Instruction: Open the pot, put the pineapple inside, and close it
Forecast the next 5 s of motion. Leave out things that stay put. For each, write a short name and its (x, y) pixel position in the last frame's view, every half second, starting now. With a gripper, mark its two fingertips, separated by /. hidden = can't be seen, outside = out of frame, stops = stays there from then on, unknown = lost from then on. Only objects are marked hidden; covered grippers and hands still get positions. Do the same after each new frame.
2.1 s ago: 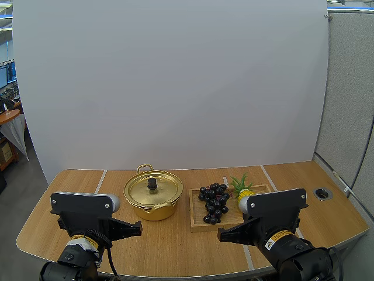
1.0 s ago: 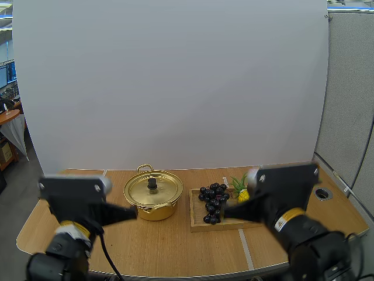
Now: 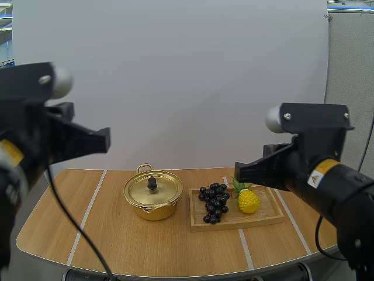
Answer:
gold pot lid with black knob: (153, 188) (153, 188) (153, 188) (153, 188) (153, 188) (153, 188) (153, 187) (150, 155) (142, 80) (132, 28) (129, 14)
left gripper: (67, 105)/(71, 105) (96, 123)/(99, 123) (117, 136)/(120, 136) (133, 158)/(137, 160) (147, 165)/(158, 170) (147, 180)/(157, 184) (149, 182)/(156, 185) (146, 151)/(153, 154) (137, 77)/(144, 80) (126, 24)/(134, 27) (123, 10)/(131, 13)
right gripper: (265, 147)/(269, 147) (249, 157)/(253, 157) (234, 163)/(238, 163) (228, 162)/(232, 162) (228, 162)/(232, 162) (228, 162)/(232, 162) (228, 162)/(232, 162) (228, 162)/(232, 162) (227, 163)/(232, 163) (230, 166)/(236, 165) (237, 174)/(253, 173)

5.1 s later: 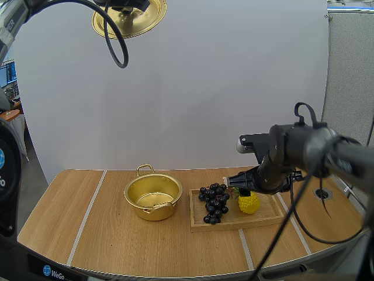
yellow toy pineapple: (247, 197) (247, 197) (247, 197) (247, 197) (247, 195) (246, 164) (205, 130) (164, 141) (140, 174) (149, 188) (149, 191)
right gripper: (240, 177)/(259, 176) (237, 189)/(259, 186) (237, 197)/(261, 194) (239, 203)/(263, 200) (238, 207)/(261, 204) (239, 177)/(261, 174) (200, 146)/(222, 140) (160, 157)/(181, 150) (137, 191)/(156, 183) (148, 204)/(167, 196) (148, 207)/(167, 198)

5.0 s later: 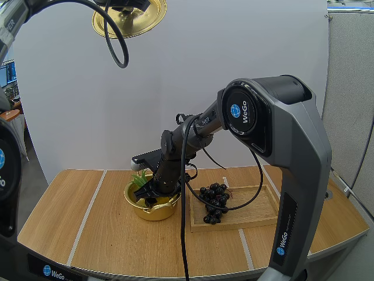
gold pot lid with black knob: (129, 14) (129, 14) (129, 14) (129, 14) (129, 14) (129, 14) (129, 14) (131, 26) (138, 87) (145, 149) (148, 162)
yellow toy pineapple: (149, 191) (155, 196) (156, 196) (156, 196) (156, 196) (156, 196) (156, 196) (156, 196) (156, 196) (156, 196) hidden
left gripper: (123, 10)/(131, 13) (123, 10)/(131, 13) (123, 10)/(131, 13) (123, 10)/(131, 13) (123, 10)/(131, 13) (123, 10)/(131, 13) (123, 10)/(131, 13) (125, 22)/(133, 25) (132, 83)/(140, 86) (140, 145)/(148, 148) (143, 158)/(151, 161)
right gripper: (148, 207)/(167, 198) (147, 204)/(172, 194) (145, 156)/(174, 145) (171, 152)/(206, 133) (201, 197)/(242, 172) (229, 210)/(269, 181) (234, 210)/(275, 181) stops

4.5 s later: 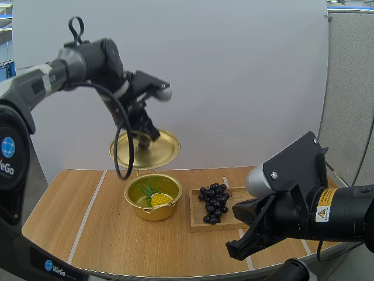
gold pot lid with black knob: (145, 149) (148, 162) (151, 176) (154, 187) stops
left gripper: (140, 145)/(148, 148) (143, 158)/(151, 161) (146, 172)/(155, 175) (149, 183)/(157, 187) (146, 184)/(157, 189) (143, 179)/(155, 185) (133, 136)/(149, 143) (108, 61)/(129, 71) (77, 45)/(106, 57) (56, 75)/(97, 87) (36, 104)/(88, 117)
right gripper: (234, 210)/(275, 181) (234, 210)/(275, 181) (234, 210)/(275, 181) (234, 210)/(275, 181) (234, 210)/(275, 181) (234, 210)/(275, 181) (234, 210)/(275, 181) (234, 210)/(275, 181) (238, 197)/(279, 172) (246, 165)/(289, 151) (254, 133)/(299, 130)

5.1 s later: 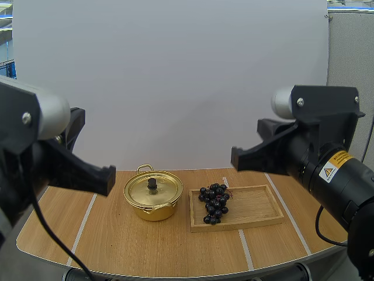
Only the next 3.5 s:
left gripper: (32, 103)/(82, 112) (63, 142)/(97, 147) (88, 176)/(109, 177) (88, 188)/(109, 190) (88, 197)/(110, 200) stops
right gripper: (260, 123)/(306, 122) (257, 154)/(292, 152) (255, 181)/(281, 178) (251, 192)/(276, 189) (248, 201)/(273, 198) stops

